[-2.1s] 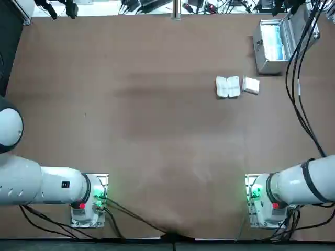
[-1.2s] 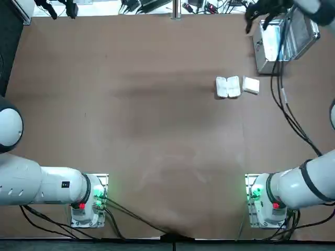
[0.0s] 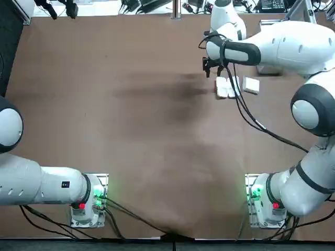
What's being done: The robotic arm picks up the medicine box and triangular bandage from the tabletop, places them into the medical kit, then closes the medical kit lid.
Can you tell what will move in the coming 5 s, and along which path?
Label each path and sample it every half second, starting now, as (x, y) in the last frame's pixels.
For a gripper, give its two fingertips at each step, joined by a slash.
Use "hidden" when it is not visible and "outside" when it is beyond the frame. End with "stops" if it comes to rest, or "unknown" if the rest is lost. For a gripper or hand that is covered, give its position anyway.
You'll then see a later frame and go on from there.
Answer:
white two-panel medicine box: (228, 87) (228, 87) (228, 87) (228, 86) (227, 79) (242, 58) (265, 43) (287, 41) (290, 43) (288, 45) (285, 47)
right gripper: (208, 77)/(219, 76) (210, 83)/(219, 81) (213, 87)/(220, 85) (216, 87)/(219, 86) (218, 74)/(221, 73) (234, 49)/(237, 49) (257, 36)/(260, 35) (274, 37)/(277, 36) (277, 40)/(280, 39) (275, 42)/(278, 41) (272, 45)/(275, 44)

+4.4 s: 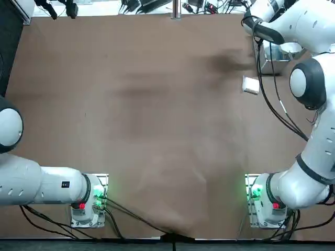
white two-panel medicine box: (289, 44) (286, 47) (282, 49) (278, 50) (277, 50) (277, 50) (277, 50) (277, 50) (277, 50) hidden hidden
right gripper: (275, 42)/(278, 41) (272, 44)/(275, 43) (269, 47)/(272, 46) (266, 48)/(273, 47) (264, 47)/(273, 46) (258, 50)/(270, 46) (250, 59)/(261, 56) (242, 70)/(252, 67) (235, 79)/(245, 77) (238, 79)/(246, 77) (240, 80)/(247, 78)

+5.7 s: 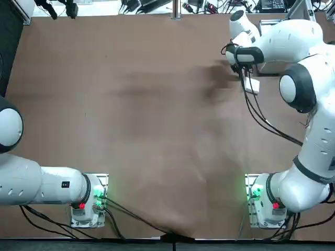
white triangular bandage packet: (251, 85) (251, 85) (251, 85) (249, 79) (247, 69) (247, 49) (262, 26) (282, 17) (283, 20) (284, 22) (280, 25)
right gripper: (241, 80)/(248, 78) (242, 82)/(247, 80) (243, 82)/(245, 81) (244, 72)/(246, 71) (245, 60)/(248, 59) (251, 40)/(253, 39) (267, 16)/(270, 15) (283, 6)/(286, 5) (285, 9)/(289, 9) (287, 12)/(290, 12) (284, 17)/(287, 16)

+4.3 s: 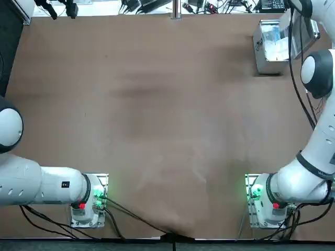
white triangular bandage packet: (285, 21) (281, 24) (278, 27) (275, 30) (275, 31) stops
right gripper: (288, 10)/(291, 10) (285, 15)/(288, 15) (282, 20)/(285, 20) (279, 25)/(283, 24) (276, 25)/(283, 24) (272, 23)/(283, 21) (267, 15)/(283, 13) (274, 9)/(291, 8) (304, 9)/(319, 7) (310, 14)/(324, 12) (316, 20)/(329, 17)

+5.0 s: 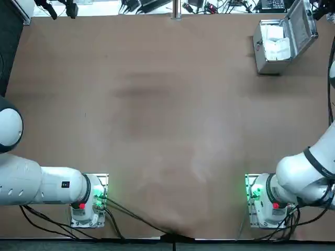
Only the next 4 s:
silver medical kit lid: (301, 28) (290, 32) (278, 36) stops
right gripper: (316, 20)/(329, 17) (305, 18)/(315, 14) (295, 15)/(301, 11) (293, 13)/(300, 9) outside outside outside (284, 15)/(304, 13) (285, 19)/(304, 17)

